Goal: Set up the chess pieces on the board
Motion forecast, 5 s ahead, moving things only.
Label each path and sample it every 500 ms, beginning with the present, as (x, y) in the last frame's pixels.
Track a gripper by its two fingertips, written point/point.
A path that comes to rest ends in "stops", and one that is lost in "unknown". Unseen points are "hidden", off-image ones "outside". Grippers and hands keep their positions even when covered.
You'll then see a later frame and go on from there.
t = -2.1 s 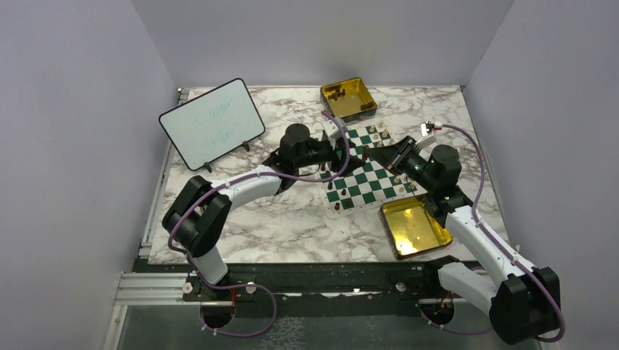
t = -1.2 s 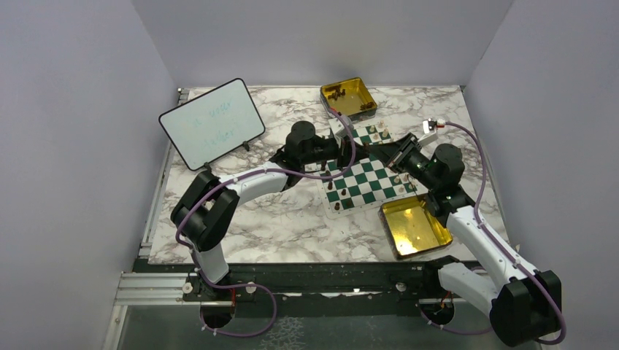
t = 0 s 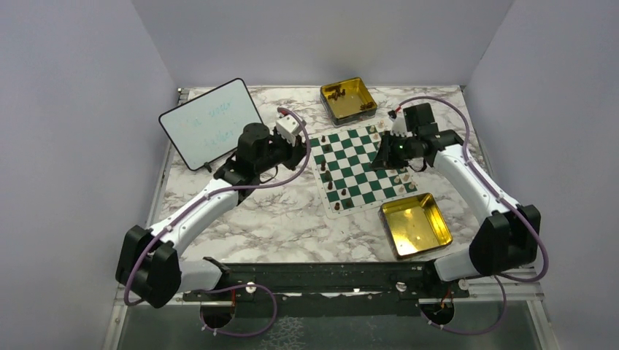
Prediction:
dark chess piece: hidden (294, 161) (294, 161) (294, 161) (299, 160) (310, 170) stops
robot's left gripper: (308, 147)/(310, 148) (295, 158)/(297, 160) (294, 158)/(296, 160) (294, 158)/(296, 160) (300, 162)/(302, 164) (313, 173)/(315, 175) stops
robot's right gripper: (372, 167)/(375, 168) (368, 184)/(370, 184) (361, 195)/(364, 195) (358, 190)/(365, 190) (347, 159)/(355, 159) (323, 158)/(331, 156) (310, 171)/(317, 170) (310, 172)/(316, 171) (310, 174)/(311, 173) stops

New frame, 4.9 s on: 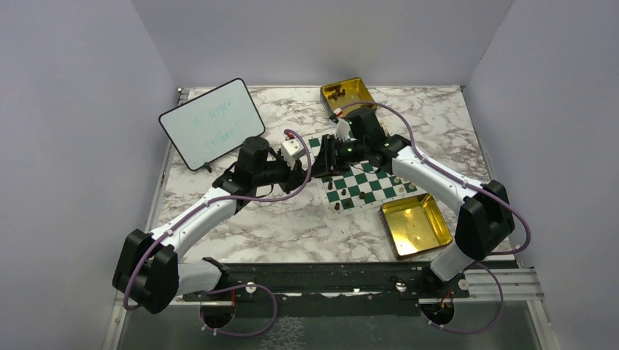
dark chess piece: (312, 171) (312, 171) hidden hidden hidden (324, 166) (326, 154) (328, 151) (328, 153) (327, 157) (322, 162)
robot's left gripper: (310, 176)/(312, 178) (310, 175)/(312, 177) (312, 173)/(314, 176) (311, 179)/(312, 182) (307, 175)/(315, 186) (309, 155)/(321, 165) (314, 145)/(324, 159) (323, 148)/(329, 163) (330, 154)/(331, 158) (330, 158)/(330, 158) (320, 167)/(321, 167)
robot's right gripper: (307, 175)/(314, 176) (308, 171)/(315, 173) (307, 167)/(315, 169) (308, 175)/(311, 175) (312, 182)/(315, 182) (328, 157)/(330, 159) (332, 151)/(332, 153) (334, 146)/(333, 149) (334, 147)/(333, 150) (336, 149)/(335, 155) (345, 158)/(356, 168)

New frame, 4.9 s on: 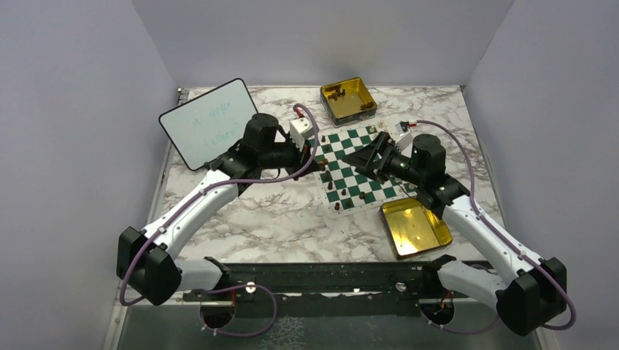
dark chess piece: (322, 162) hidden hidden hidden hidden (332, 195) stops
robot's left gripper: (321, 166)/(321, 167) (322, 181)/(322, 181) (328, 192)/(329, 193) (329, 197)/(329, 198) (329, 200)/(330, 201) (328, 199)/(329, 200) (329, 199)/(329, 200) (328, 198)/(329, 199) stops
robot's right gripper: (344, 157)/(356, 168) (368, 177)/(390, 183) (378, 181)/(401, 187) (383, 180)/(407, 186) stops

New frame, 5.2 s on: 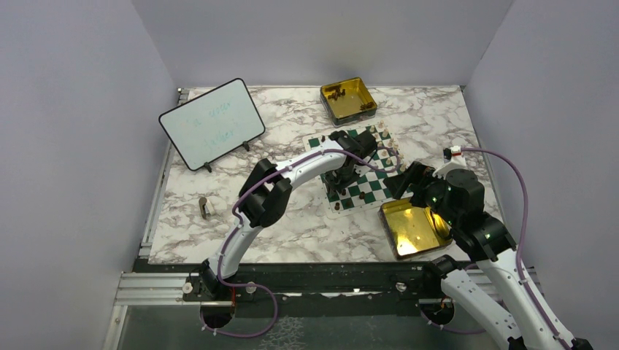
robot's left gripper: (330, 195)/(331, 196) (329, 194)/(332, 197) (331, 191)/(336, 198) (328, 173)/(337, 182) (284, 150)/(307, 158) (255, 163)/(278, 163) (253, 166)/(277, 166) stops
robot's right gripper: (387, 178)/(410, 185) (387, 178)/(410, 185) (386, 179)/(410, 185) (385, 180)/(405, 185) (375, 187)/(388, 190) (368, 195)/(376, 196) (361, 194)/(369, 195) (360, 193)/(366, 193) (359, 193)/(364, 193) (358, 180)/(361, 180) (341, 151)/(345, 151)

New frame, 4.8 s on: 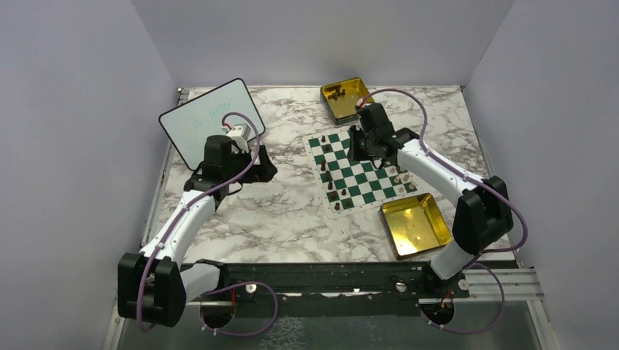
robot's left gripper: (252, 169)/(276, 169) (250, 169)/(275, 169) (250, 169)/(274, 169) (250, 169)/(274, 169) (250, 169)/(274, 169) (250, 168)/(274, 169) (250, 169)/(274, 169) (249, 172)/(274, 172) (254, 169)/(276, 169) (273, 131)/(293, 132) (287, 108)/(306, 110)
robot's right gripper: (349, 156)/(353, 156) (326, 143)/(329, 143) (309, 138)/(312, 137) (310, 140)/(313, 139) (311, 141)/(314, 141) (311, 141)/(314, 141) (309, 141)/(315, 139) (308, 135)/(317, 132) (322, 125)/(333, 123) (343, 146)/(360, 145) (351, 157)/(368, 156)

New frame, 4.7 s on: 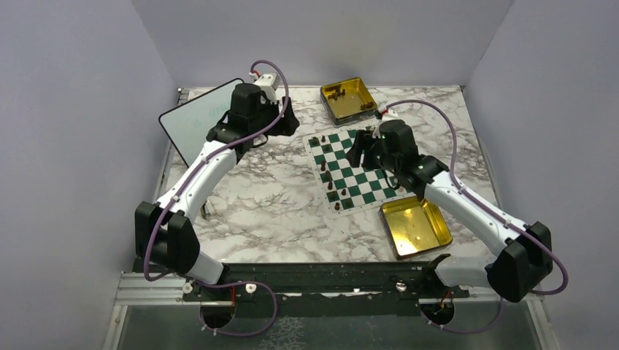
robot's left gripper: (279, 121)/(298, 123) (287, 112)/(306, 114) (277, 153)/(295, 156) (271, 170)/(290, 175) stops
robot's right gripper: (347, 154)/(365, 154) (349, 141)/(367, 141) (346, 100)/(362, 100) (340, 90)/(353, 87) (341, 96)/(350, 94) (340, 94)/(347, 92) (343, 88)/(344, 88) (344, 85)/(346, 84) (344, 83)/(350, 81) (345, 90)/(351, 88) (344, 89)/(348, 88)

